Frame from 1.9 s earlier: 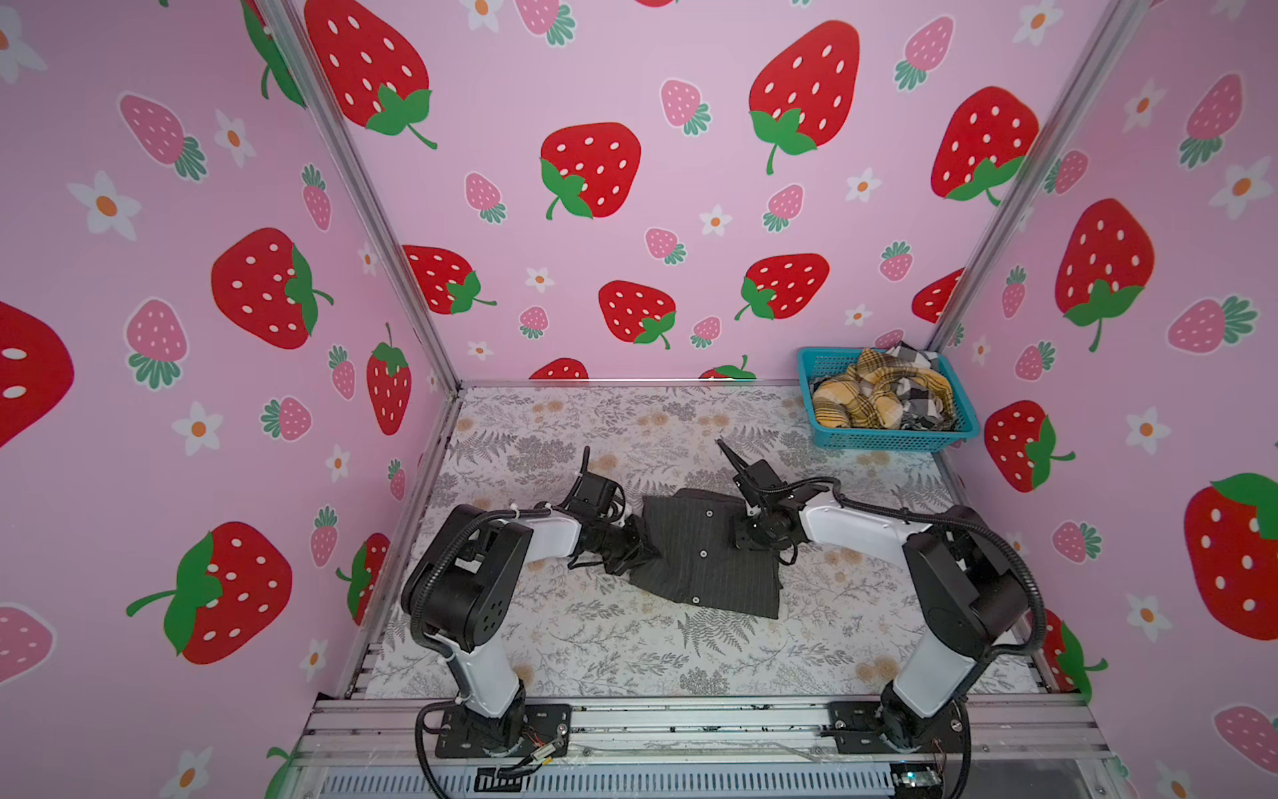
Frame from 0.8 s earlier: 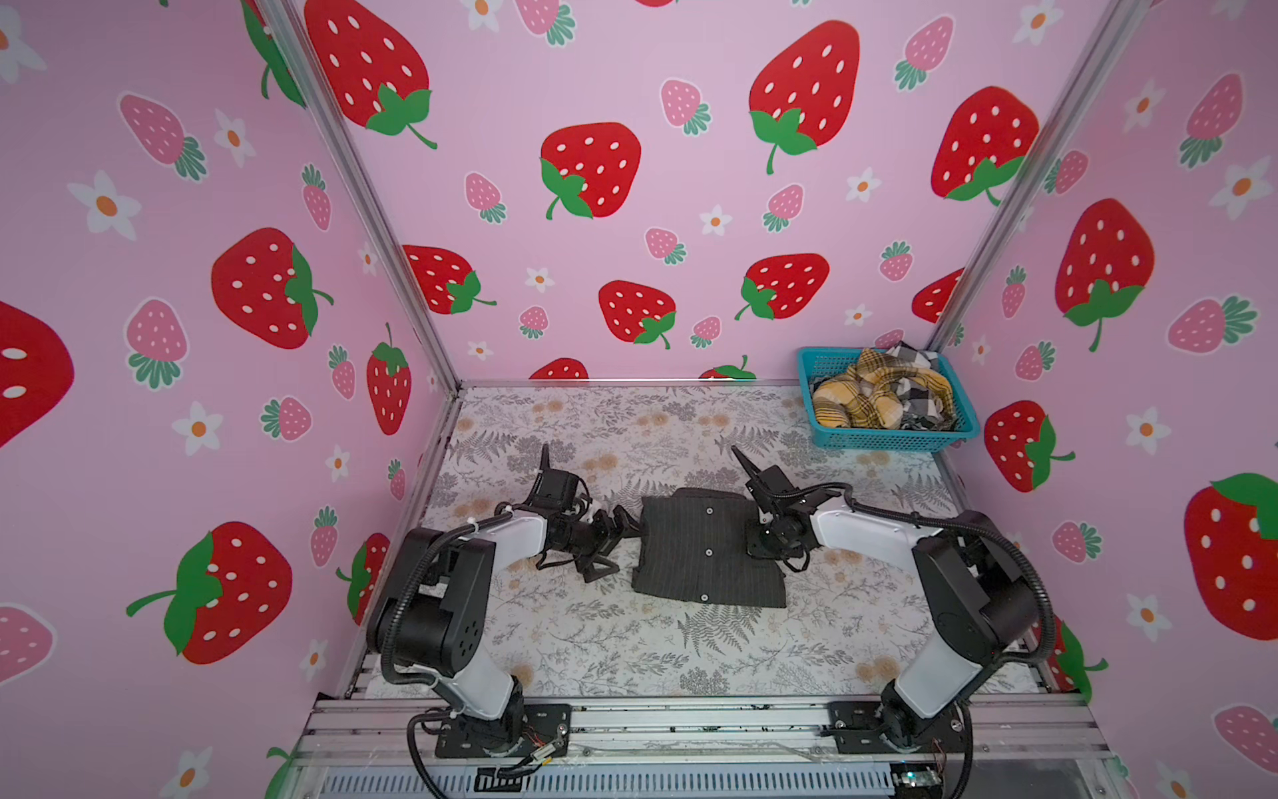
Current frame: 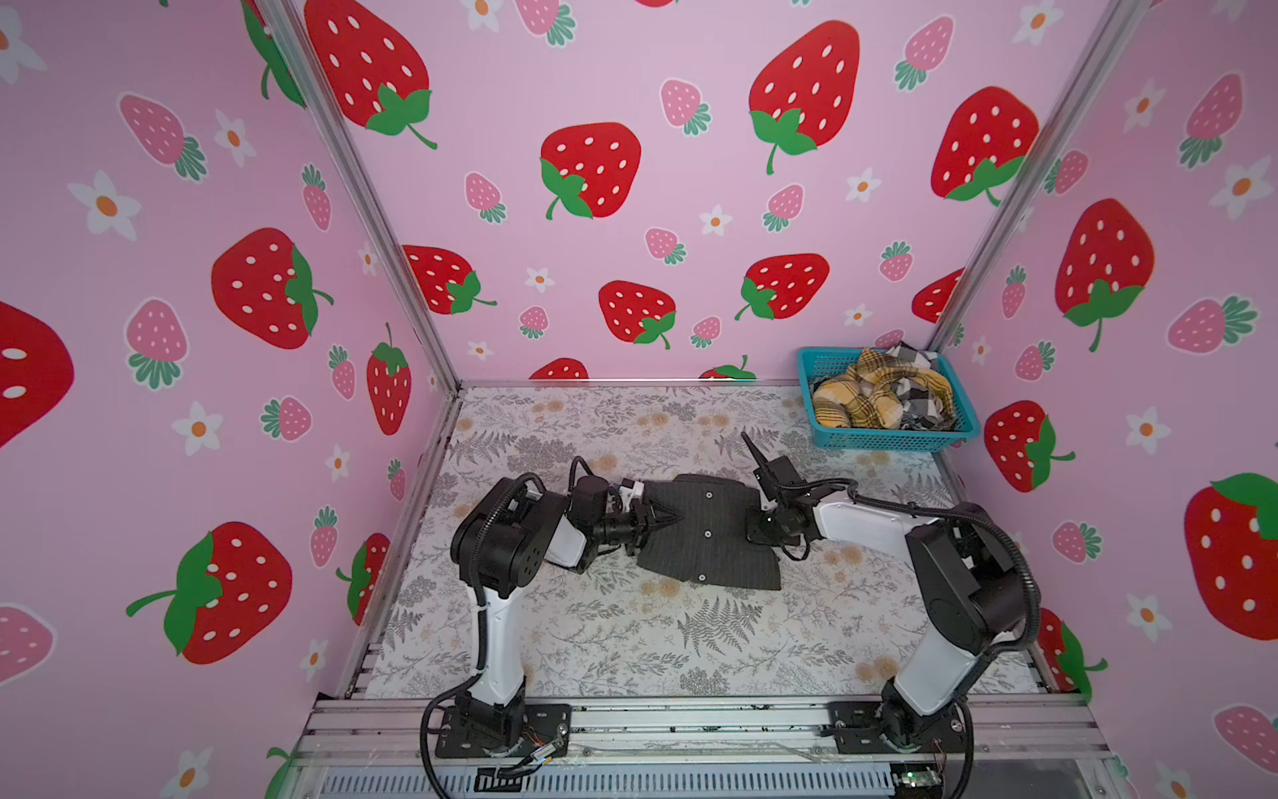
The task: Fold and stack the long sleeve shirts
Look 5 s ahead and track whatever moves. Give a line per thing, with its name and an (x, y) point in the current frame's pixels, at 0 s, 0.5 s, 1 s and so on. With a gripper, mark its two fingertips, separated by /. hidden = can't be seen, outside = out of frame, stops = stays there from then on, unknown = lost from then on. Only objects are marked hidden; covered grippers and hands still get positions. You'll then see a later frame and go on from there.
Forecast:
dark grey pinstriped shirt: (711, 529) (712, 528) (656, 526) (541, 515) (595, 536) (617, 547) (617, 547) (615, 547) (622, 547) (648, 550) (648, 549)
robot's left gripper: (675, 534)/(682, 518) (688, 531)/(692, 523) (638, 508)/(640, 506) (517, 501)/(521, 502) (670, 556)/(711, 583) (570, 512)/(620, 499) (549, 530)/(575, 507) (557, 524)/(572, 508) (557, 514)/(575, 495) (586, 521)/(606, 505) (588, 539)/(607, 523)
robot's right gripper: (751, 536)/(757, 537) (746, 532)/(752, 533) (754, 535)/(774, 538) (767, 531)/(786, 535) (804, 532)/(834, 543) (720, 548)/(746, 549) (663, 526)/(685, 527) (648, 520)/(664, 524) (659, 514)/(660, 514) (697, 541)/(698, 541) (702, 520)/(726, 523)

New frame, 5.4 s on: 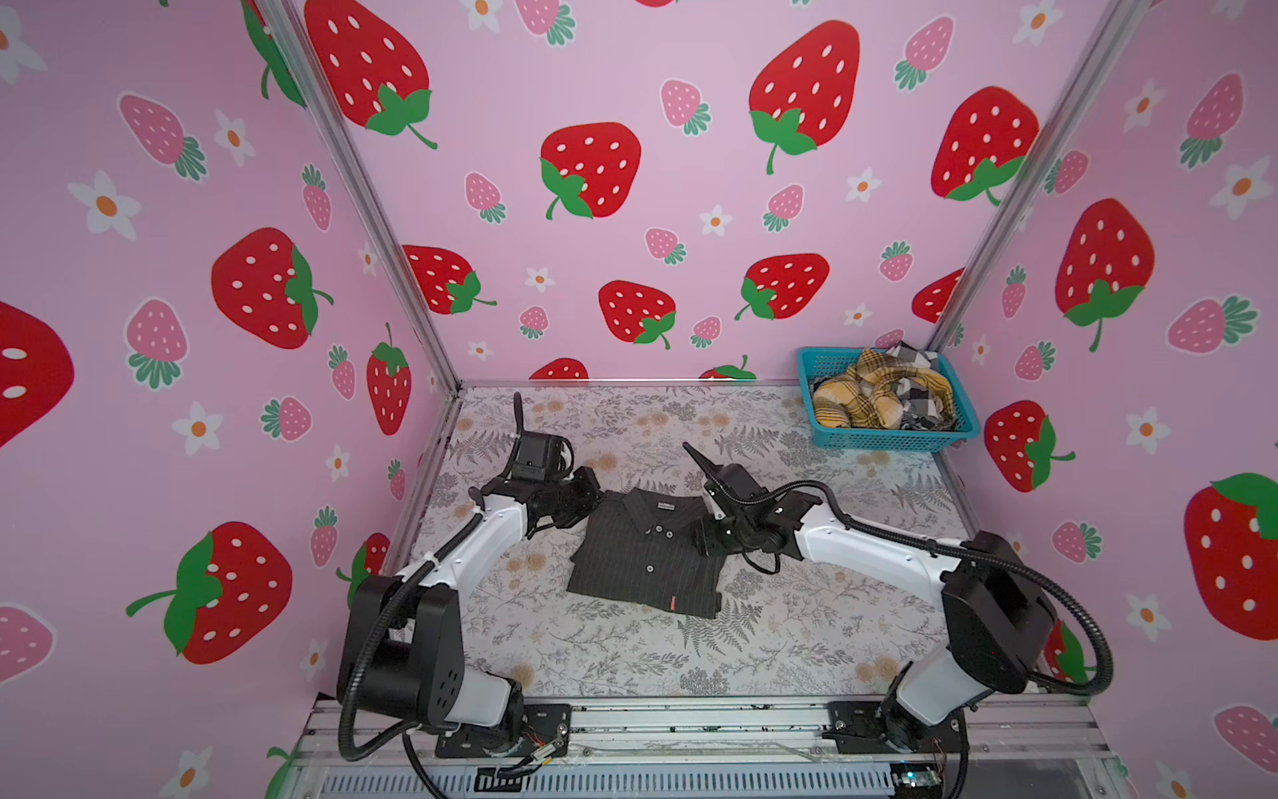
robot's left gripper: (605, 497)/(605, 497) (612, 535)/(612, 535) (617, 496)/(619, 495) (614, 519)/(620, 516) (619, 529)/(621, 527) (623, 506)/(626, 504) (622, 535)/(623, 535) (624, 515)/(625, 514) (623, 528)/(624, 528) (622, 500)/(625, 497) (619, 546)/(622, 543)
robot's right gripper: (695, 537)/(717, 537) (712, 546)/(717, 547) (706, 499)/(717, 499) (676, 512)/(684, 511) (685, 535)/(692, 533) (711, 510)/(718, 510) (714, 511)/(720, 512) (713, 548)/(722, 547) (730, 581)/(736, 581) (711, 585)/(717, 584) (719, 585)/(726, 585)

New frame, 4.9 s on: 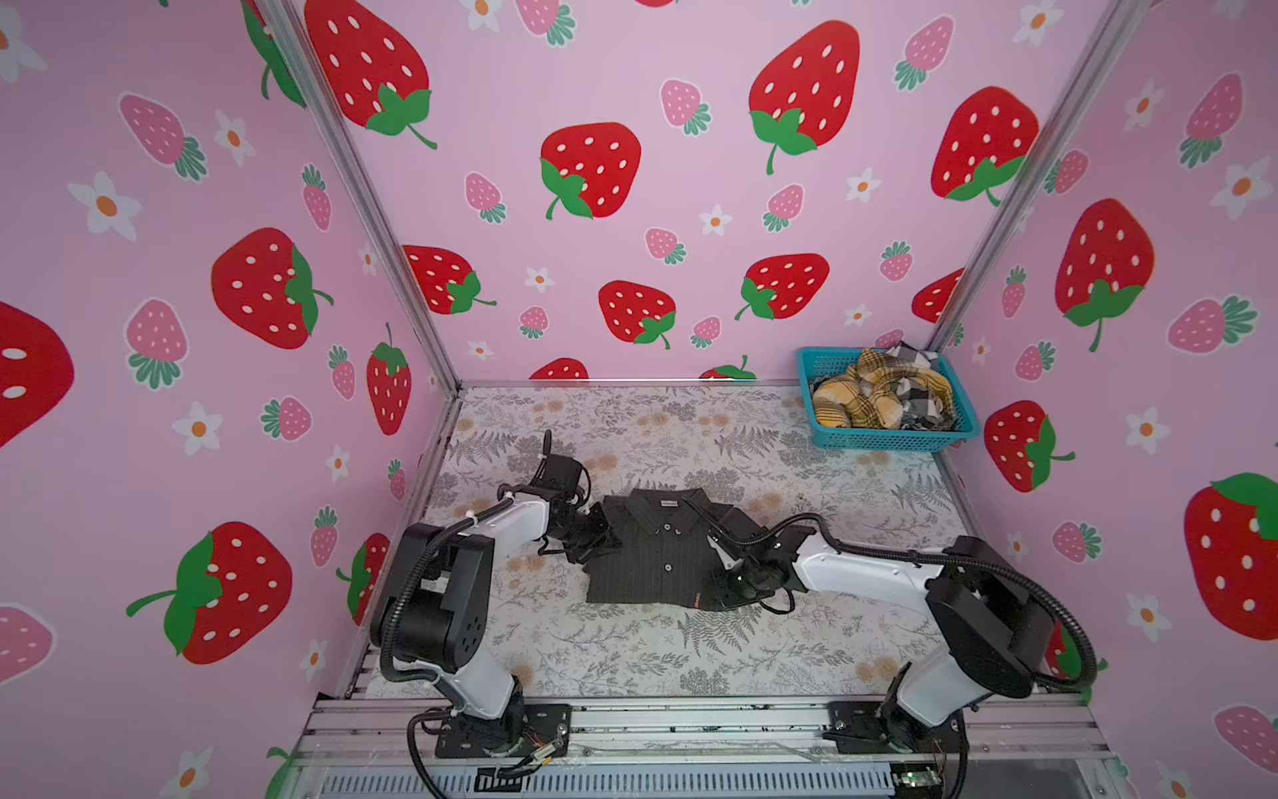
robot's left gripper: (618, 546)/(621, 544) (572, 436)/(590, 429) (543, 558)/(560, 536) (565, 588)/(583, 563) (578, 586)/(599, 561) (578, 567)/(600, 543) (593, 561)/(612, 540) (594, 560)/(612, 540) (596, 562)/(611, 544) (603, 562)/(613, 548) (614, 561)/(623, 549)
robot's right gripper: (718, 595)/(724, 594) (729, 487)/(736, 488) (719, 531)/(725, 532) (714, 539)/(720, 540) (713, 537)/(719, 538) (715, 541)/(720, 542) (717, 540)/(722, 541) (723, 511)/(729, 512) stops

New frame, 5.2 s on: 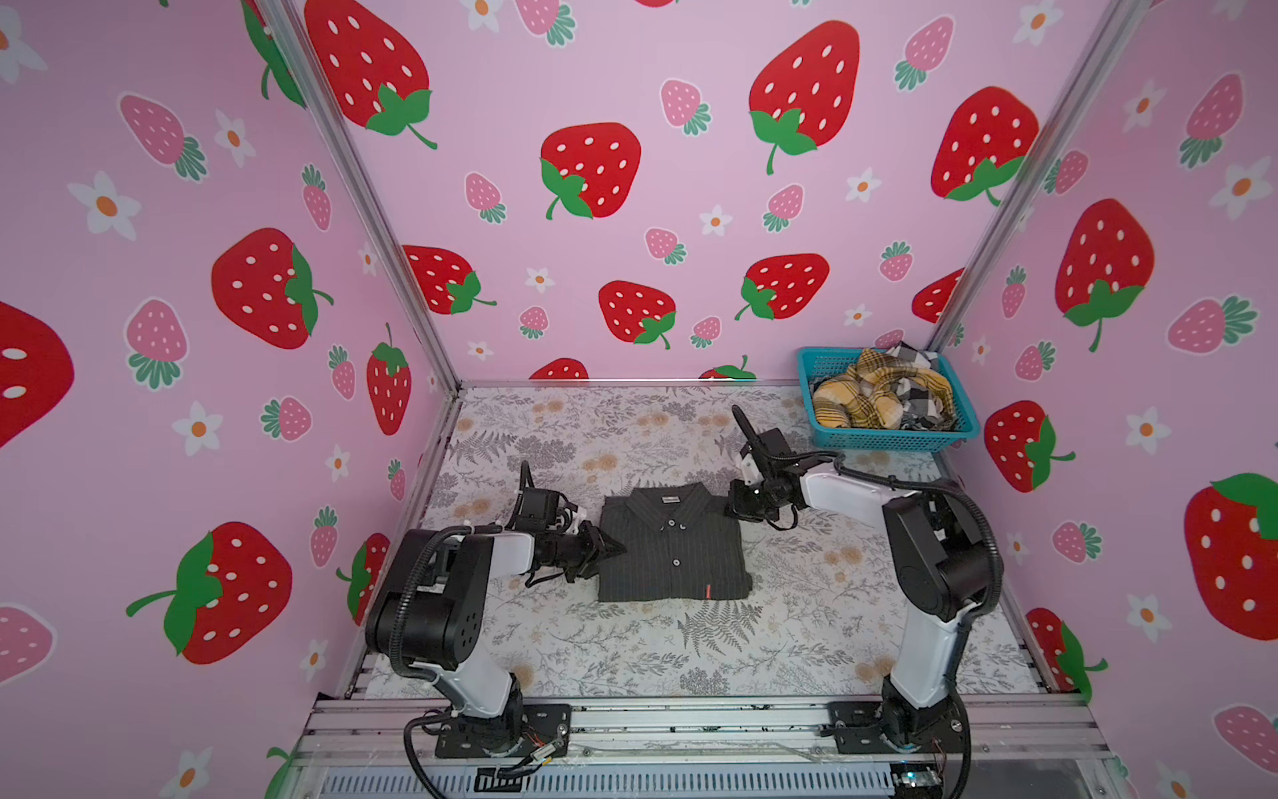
dark grey pinstriped shirt: (673, 543) (662, 536) (586, 503) (511, 473) (493, 464) (487, 459) stops
robot's left gripper: (616, 560)/(624, 550) (620, 554)/(621, 552) (539, 507)/(541, 506) (452, 481)/(454, 480) (437, 462)/(446, 458) (410, 451)/(459, 439) (539, 464)/(540, 464) (554, 491)/(554, 491) (562, 480)/(573, 476) (504, 452)/(542, 443) (476, 529)/(524, 516)
robot's right gripper: (724, 511)/(728, 512) (735, 481)/(740, 482) (744, 481)/(750, 483) (751, 507)/(757, 508) (751, 510)/(757, 511) (752, 510)/(758, 511) (758, 508)/(764, 510) (765, 518)/(770, 520) (777, 505)/(785, 507) (839, 445)/(884, 466) (884, 506)/(936, 531)

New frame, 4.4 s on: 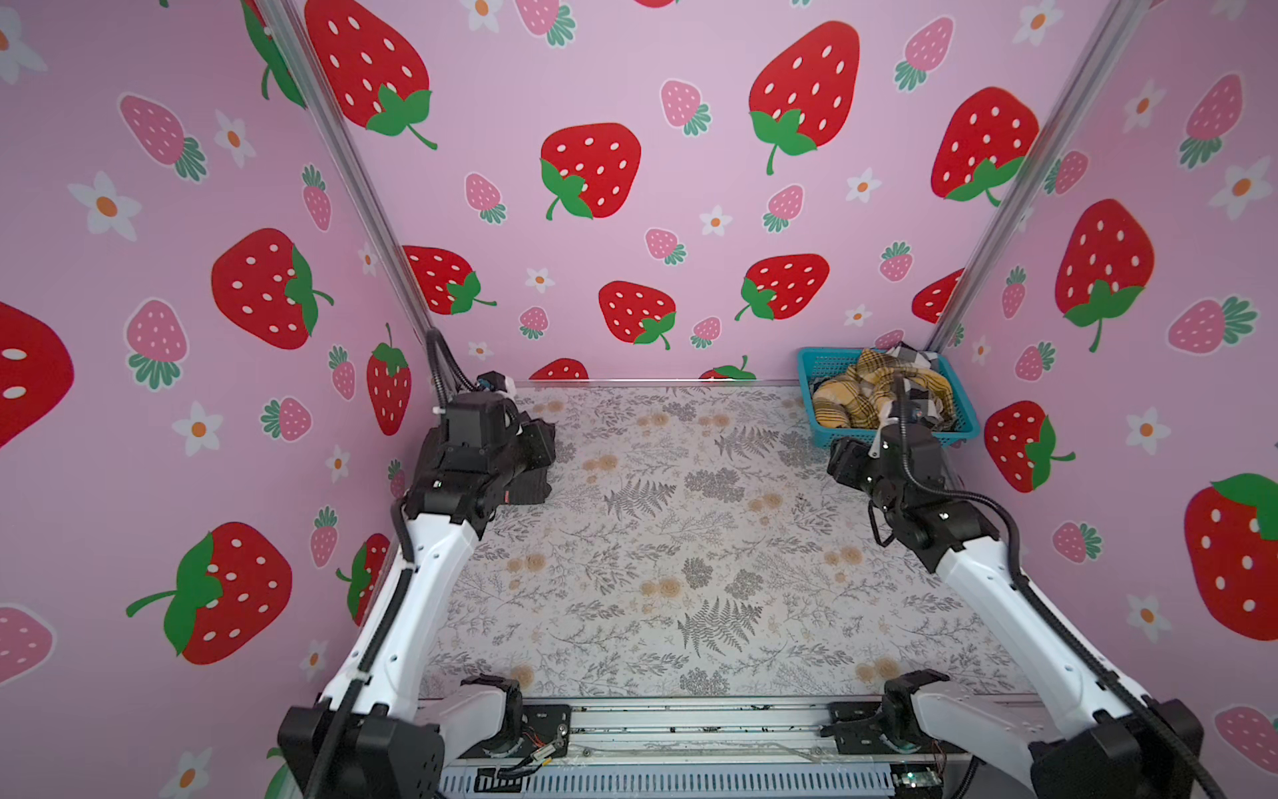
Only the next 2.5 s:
robot's left gripper: (529, 435)/(551, 429) (471, 539)/(519, 524) (494, 500)/(539, 491) (513, 496)/(558, 493) stops
robot's right gripper: (836, 440)/(866, 454) (881, 506)/(933, 532) (857, 492)/(908, 505) (851, 483)/(901, 491) stops

